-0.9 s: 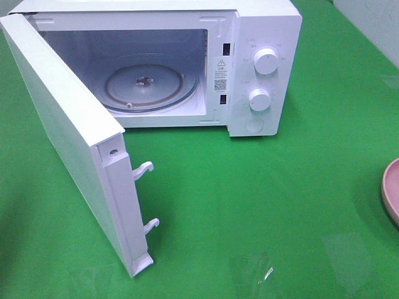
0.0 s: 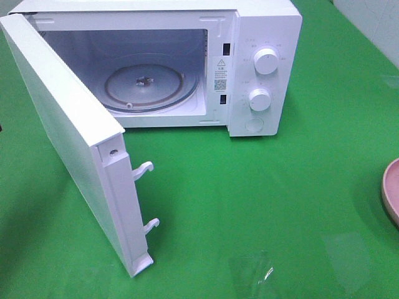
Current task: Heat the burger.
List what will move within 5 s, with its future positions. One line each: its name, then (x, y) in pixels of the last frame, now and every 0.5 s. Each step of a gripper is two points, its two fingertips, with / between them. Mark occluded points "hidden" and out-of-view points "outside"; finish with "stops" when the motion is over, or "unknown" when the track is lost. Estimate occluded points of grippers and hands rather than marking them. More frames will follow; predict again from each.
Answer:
white microwave door: (74, 136) (94, 123) (123, 97) (126, 87) (128, 80) stops
black robot gripper: outside (52, 93)/(51, 123) (79, 82)/(81, 109) (124, 71)/(128, 97) (167, 66)/(174, 91) (189, 63)/(198, 84) (190, 84)/(202, 100) (146, 122)/(152, 141) outside outside outside

